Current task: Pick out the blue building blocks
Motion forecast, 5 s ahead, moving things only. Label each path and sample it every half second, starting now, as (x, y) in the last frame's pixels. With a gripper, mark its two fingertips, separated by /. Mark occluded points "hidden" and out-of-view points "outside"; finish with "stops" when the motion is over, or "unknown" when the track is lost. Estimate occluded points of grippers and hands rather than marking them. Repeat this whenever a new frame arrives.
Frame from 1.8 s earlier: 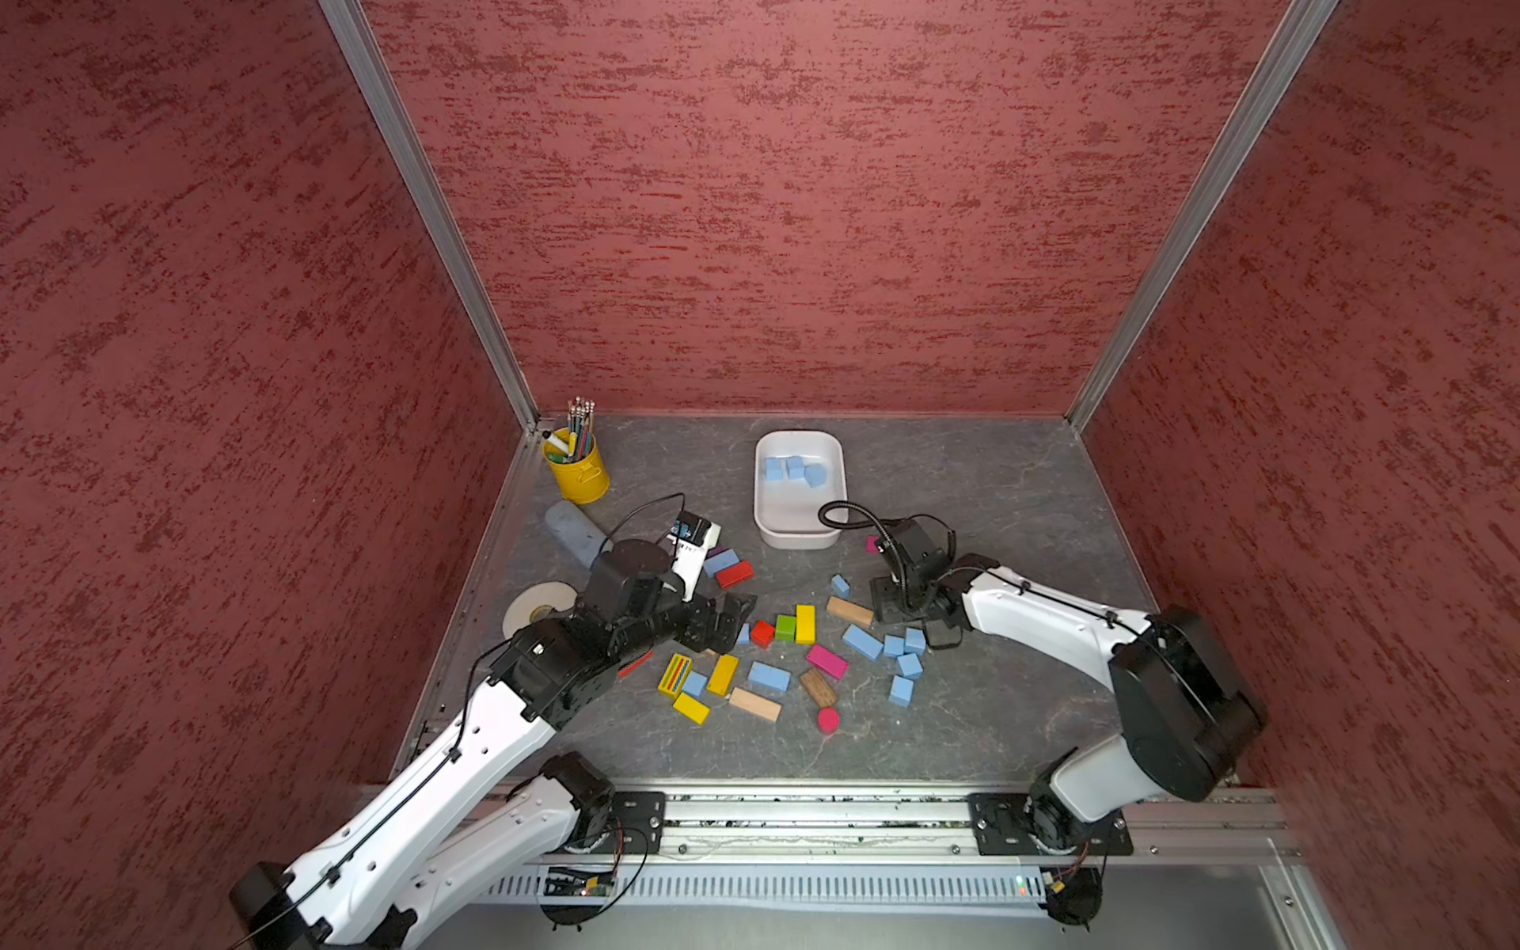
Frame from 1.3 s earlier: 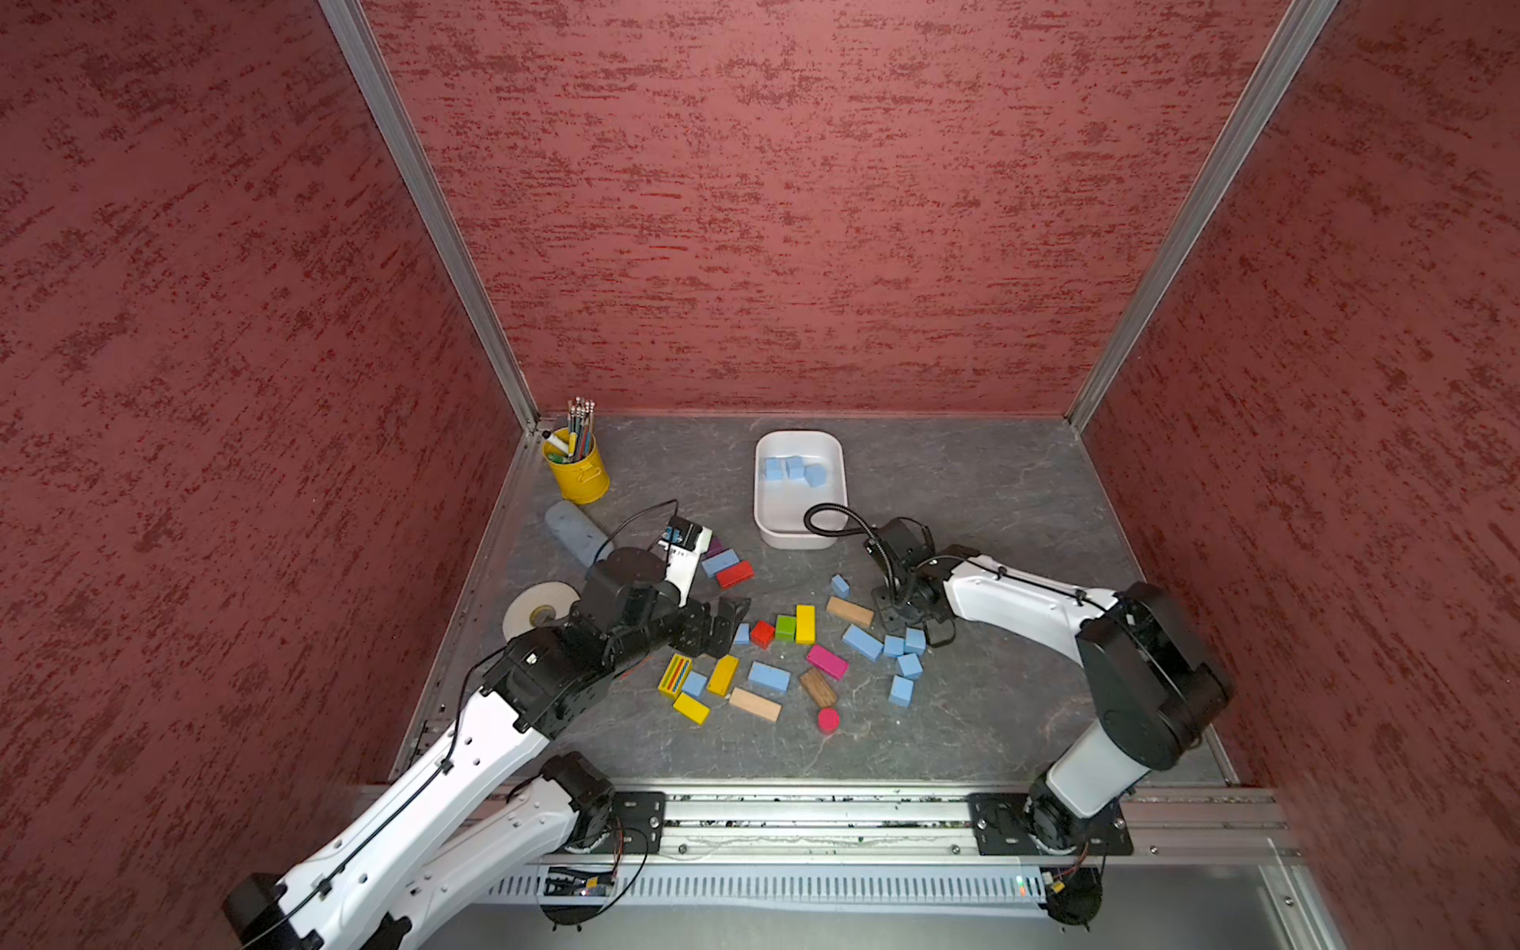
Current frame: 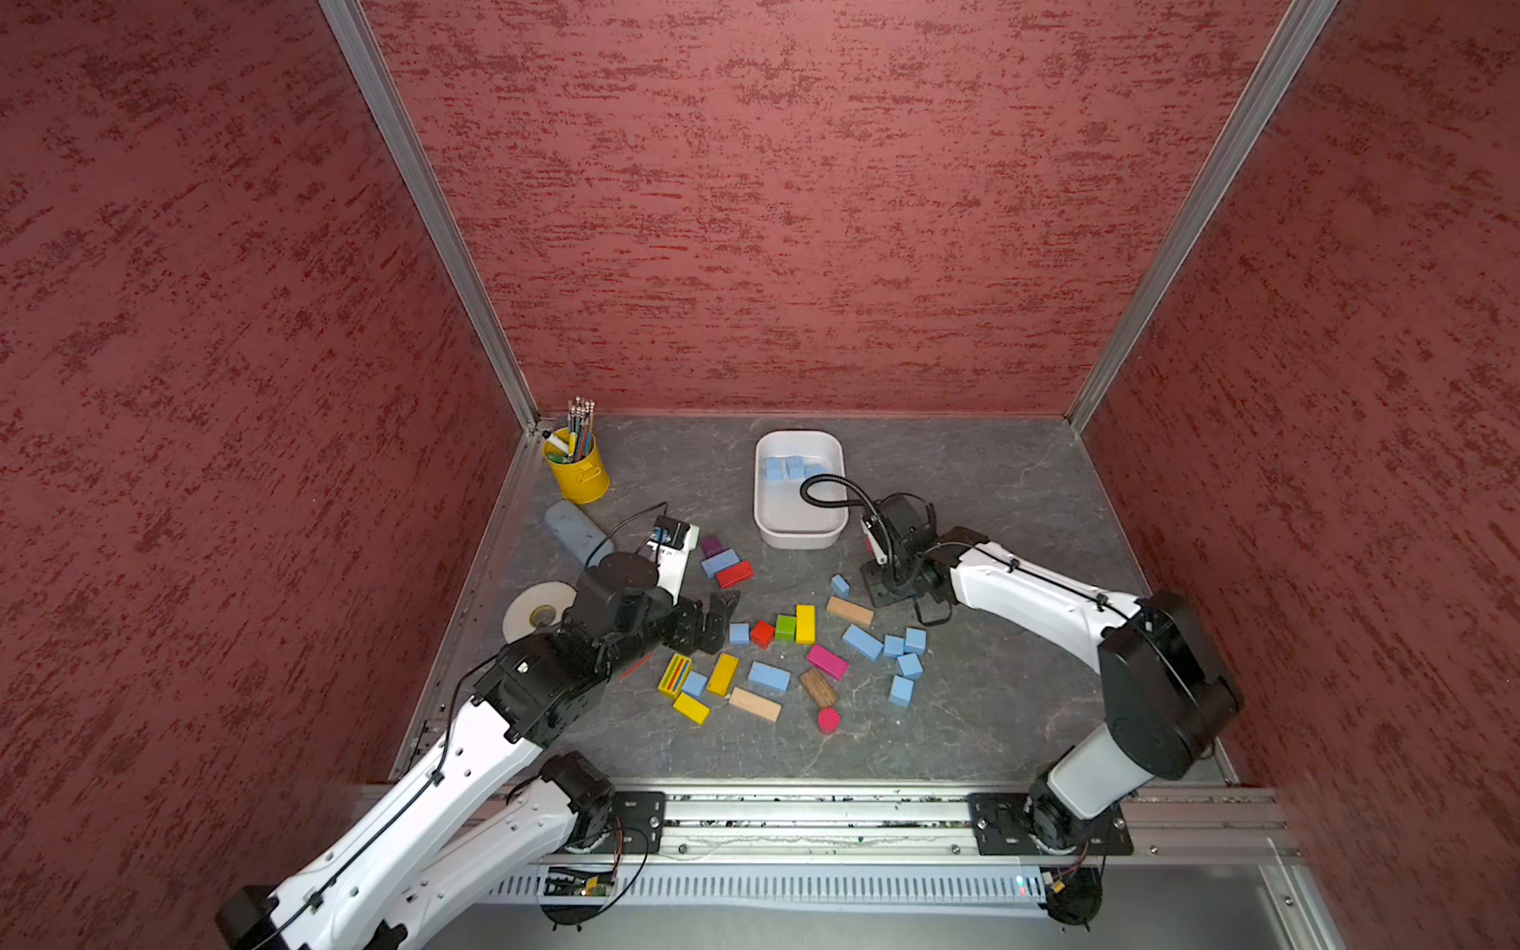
robot's left gripper: (676, 573)/(737, 596) (664, 569)/(727, 590) (656, 568)/(720, 587) (654, 568)/(718, 587) (652, 568)/(717, 587) (638, 571)/(705, 580) (631, 586)/(693, 574) (668, 570)/(726, 570) (685, 557)/(741, 577) (690, 564)/(744, 588) (688, 570)/(743, 591)
robot's right gripper: (872, 585)/(889, 580) (826, 512)/(842, 509) (784, 488)/(799, 486) (773, 496)/(788, 494) (762, 497)/(787, 495) (765, 470)/(801, 468) (813, 482)/(858, 478) (845, 527)/(893, 523) (872, 568)/(922, 571) (897, 632)/(938, 639) (905, 642)/(932, 646)

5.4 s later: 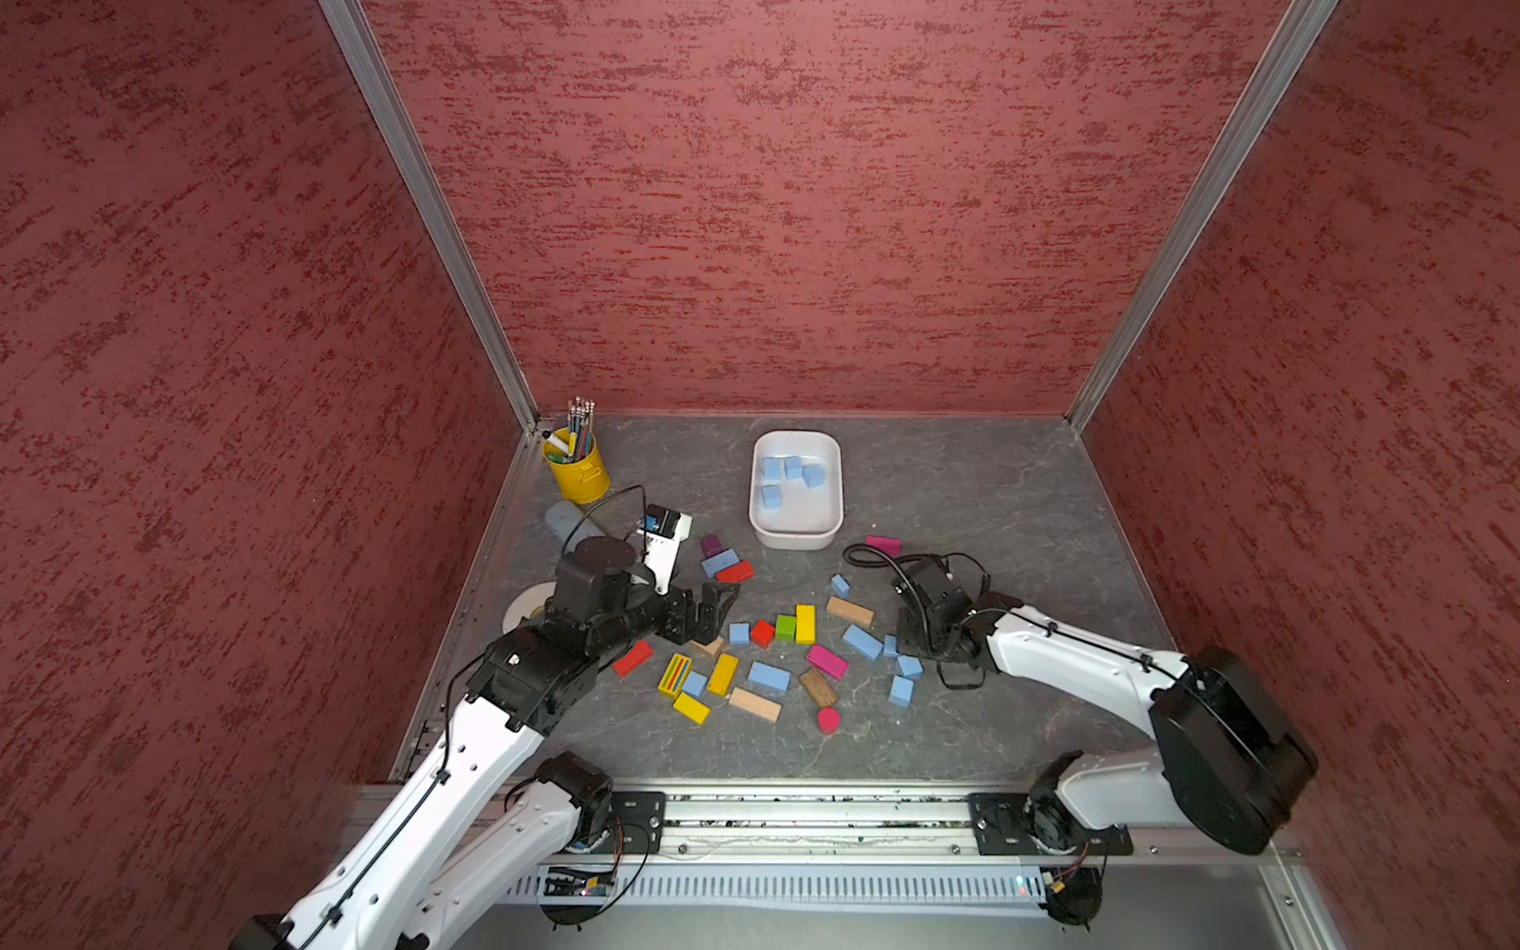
robot's right gripper: (906, 635)/(922, 637) (888, 588)/(905, 590) (838, 521)/(854, 522) (797, 491)/(812, 491) (779, 483)/(794, 482) (783, 474)/(797, 473) (786, 482)/(800, 482) (782, 480)/(803, 480) (779, 470)/(805, 470) (815, 456)/(856, 459) (864, 520)/(911, 524)

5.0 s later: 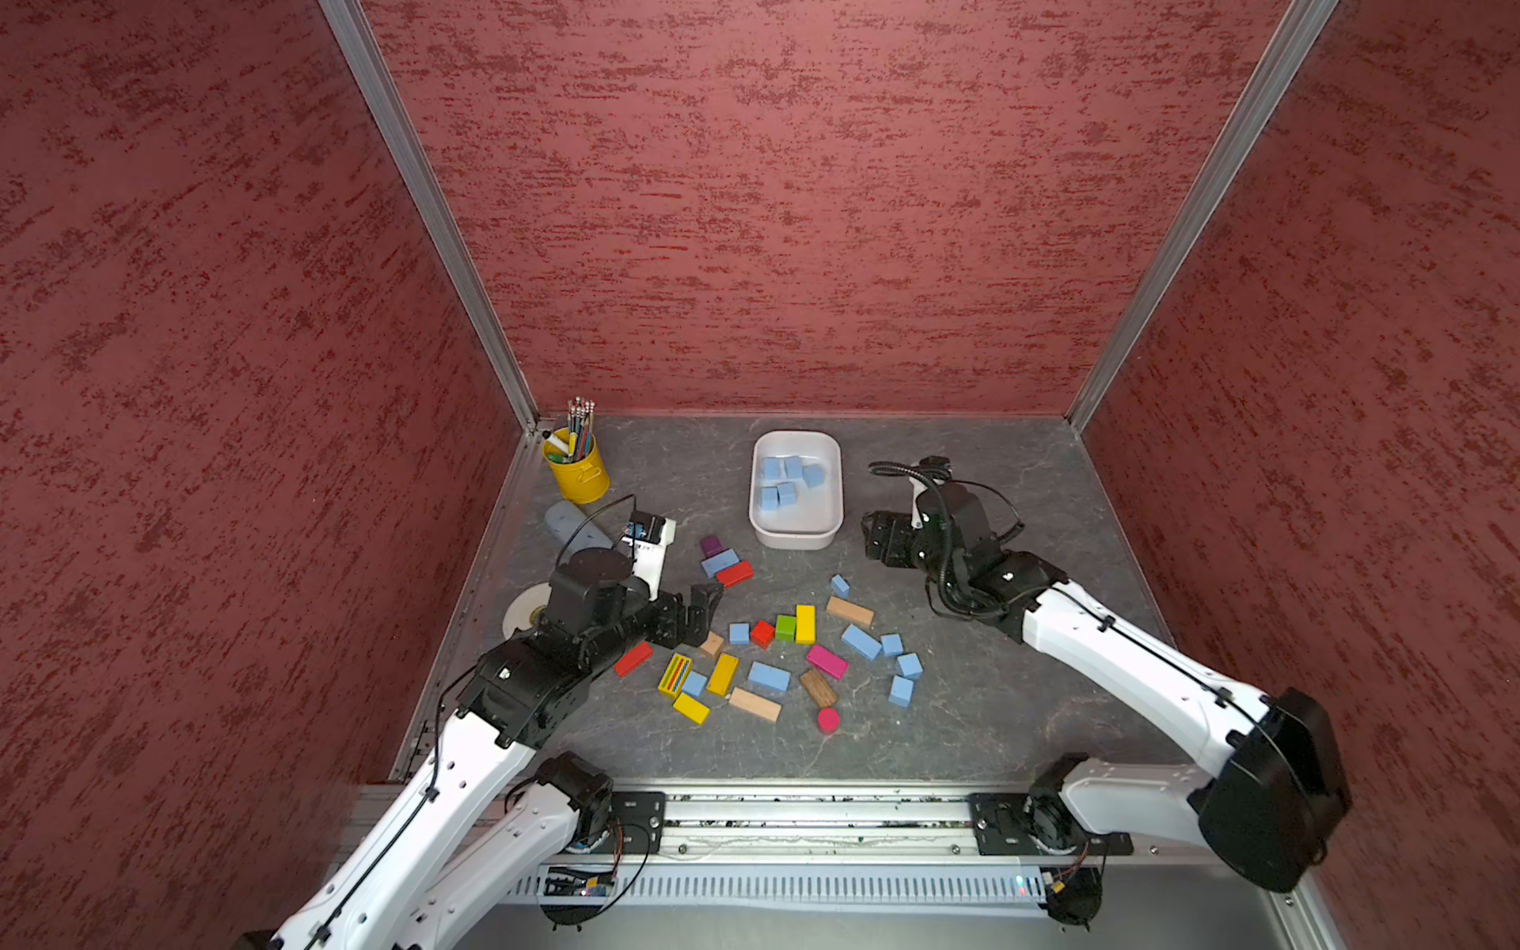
robot's right gripper: (864, 520)/(911, 524) (882, 597)/(931, 602) (888, 635)/(934, 641) (885, 656)/(924, 658) (893, 673)/(918, 672) (898, 665)/(916, 664) (872, 602)/(890, 601) (805, 526)/(822, 523) (787, 494)/(803, 490) (801, 486)/(816, 483) (806, 480)/(822, 478)

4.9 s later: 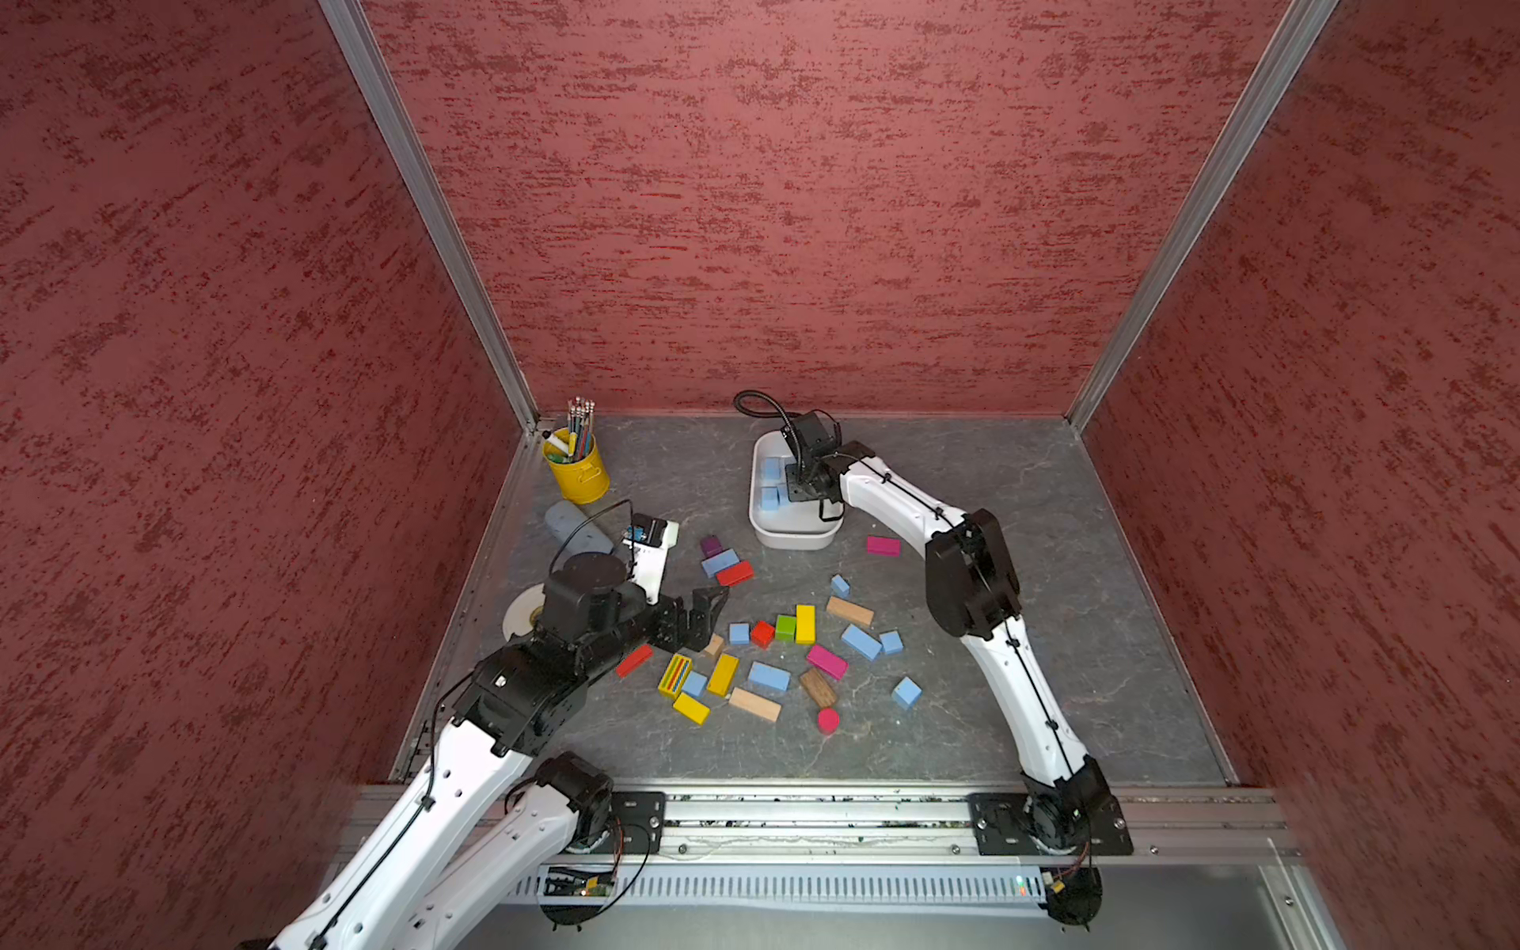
robot's right gripper: (806, 481)/(822, 479) (811, 470)/(826, 470) (807, 467)/(822, 467) (803, 482)/(818, 482) (799, 479)/(820, 479) (798, 440)/(827, 441) (831, 462)/(870, 464) (862, 538)/(908, 541) (878, 617)/(928, 615) (869, 669)/(918, 657) (873, 705)/(917, 688)

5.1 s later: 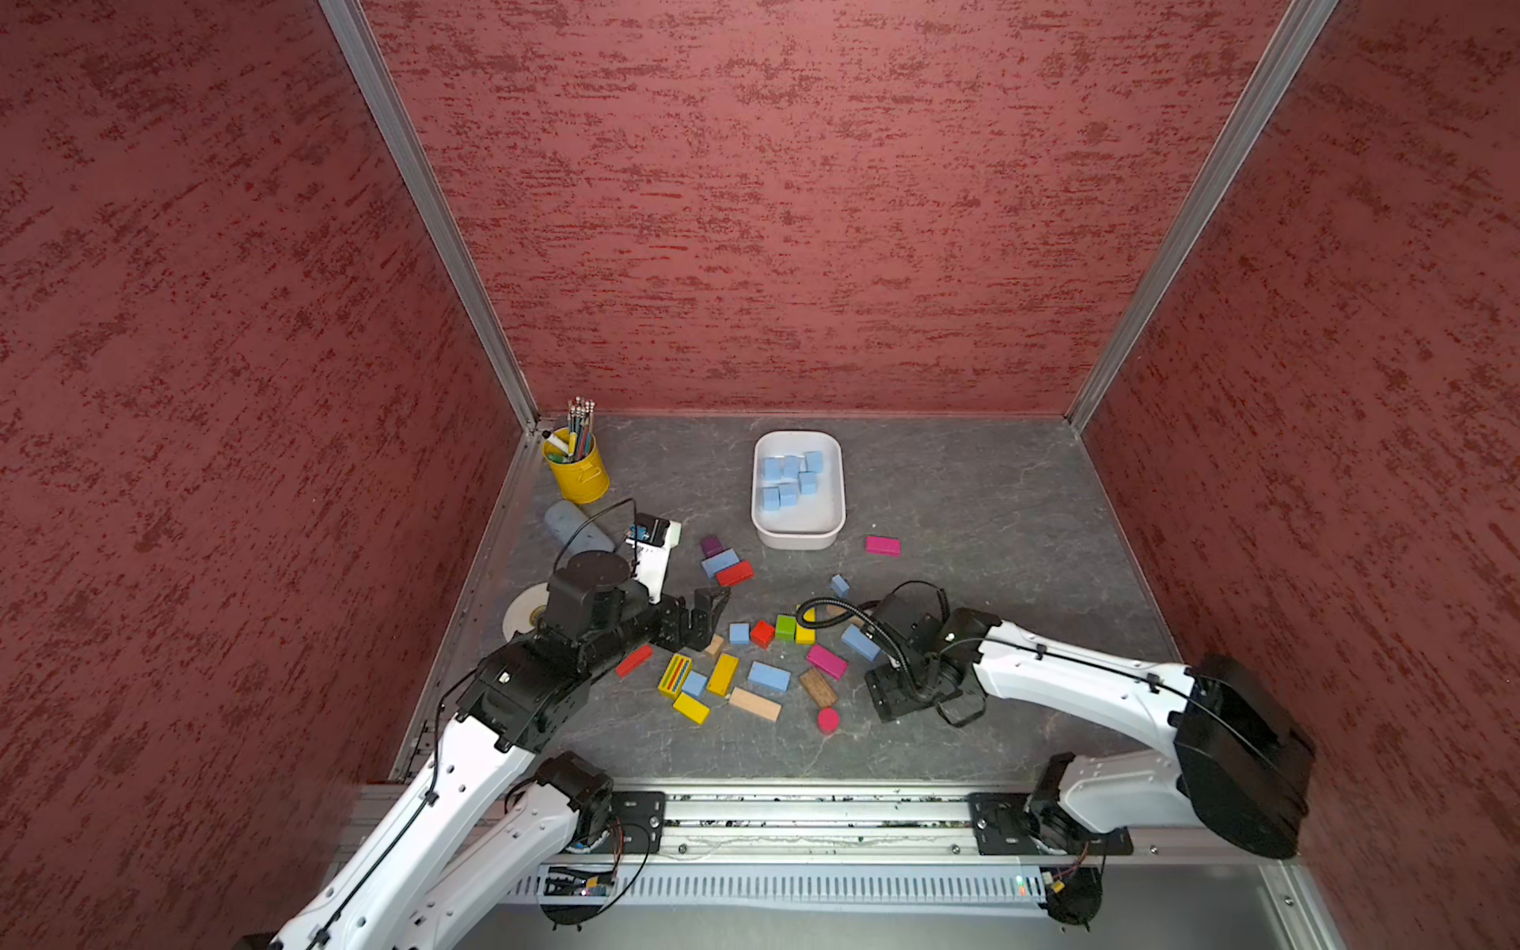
robot's right gripper: (876, 706)/(919, 689) (890, 706)/(920, 694) (891, 701)/(909, 693) (864, 660)/(882, 653) (806, 572)/(823, 564) (798, 509)/(815, 504) (808, 501)/(824, 497) (810, 485)/(826, 482) (822, 489)/(838, 485) (817, 493)/(837, 489) (798, 484)/(826, 480)

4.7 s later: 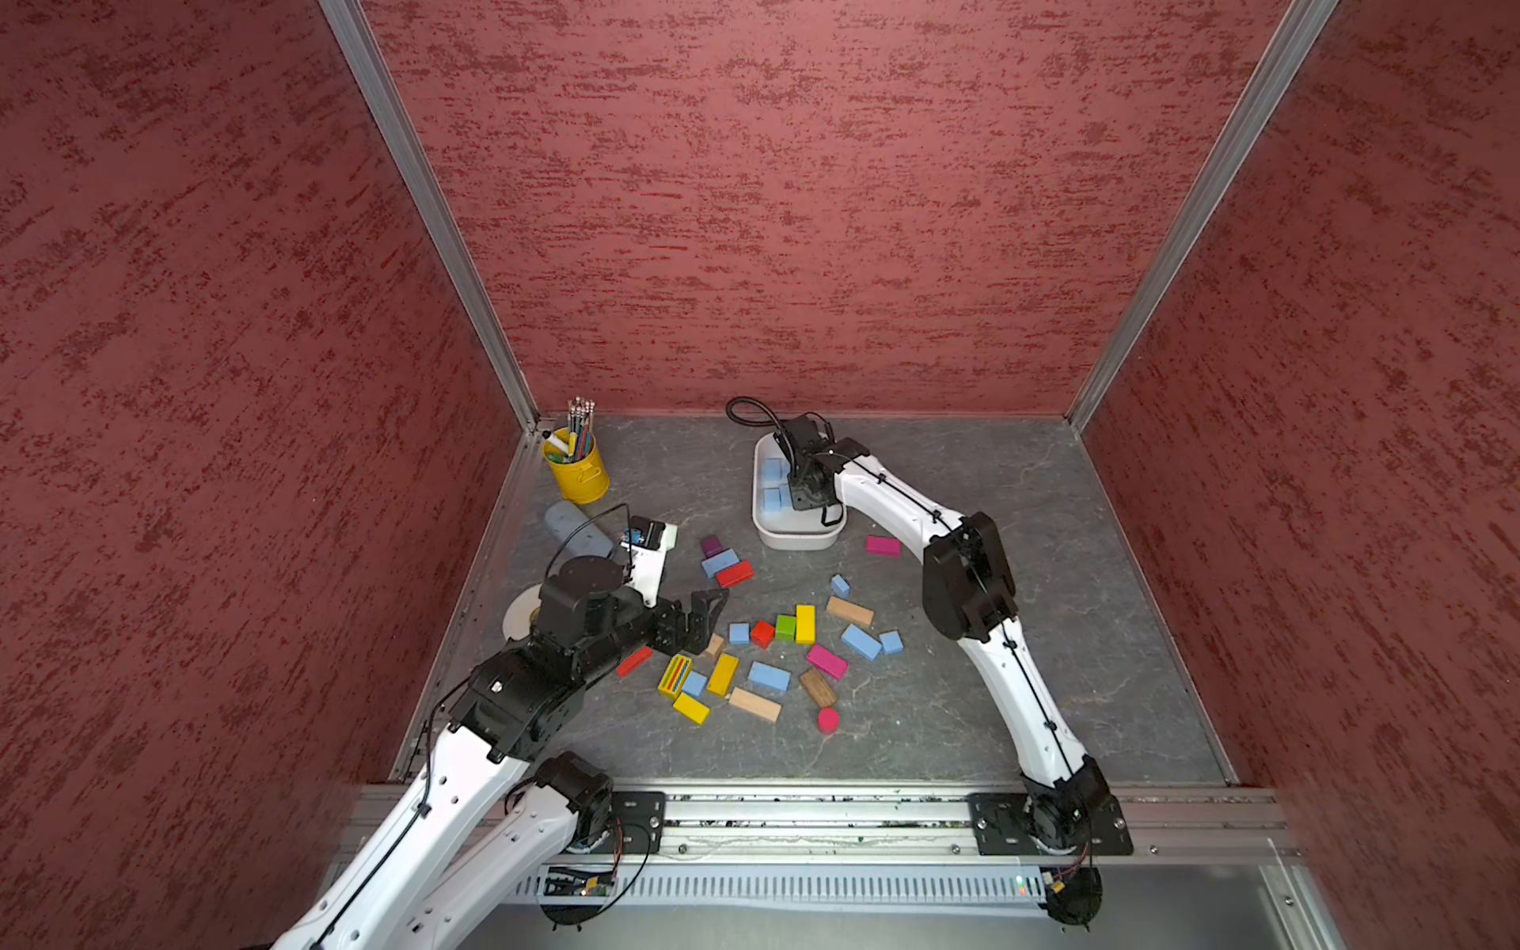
robot's left gripper: (668, 572)/(727, 594) (659, 572)/(719, 584) (645, 591)/(705, 586) (663, 595)/(722, 582) (680, 571)/(737, 553) (684, 572)/(738, 553) (690, 566)/(741, 549) (696, 568)/(740, 554) (700, 568)/(739, 557) (703, 566)/(735, 557) (706, 544)/(739, 534)
robot's right gripper: (812, 491)/(835, 487) (793, 467)/(826, 463) (814, 471)/(857, 466) (838, 509)/(882, 503) (857, 527)/(900, 521) stops

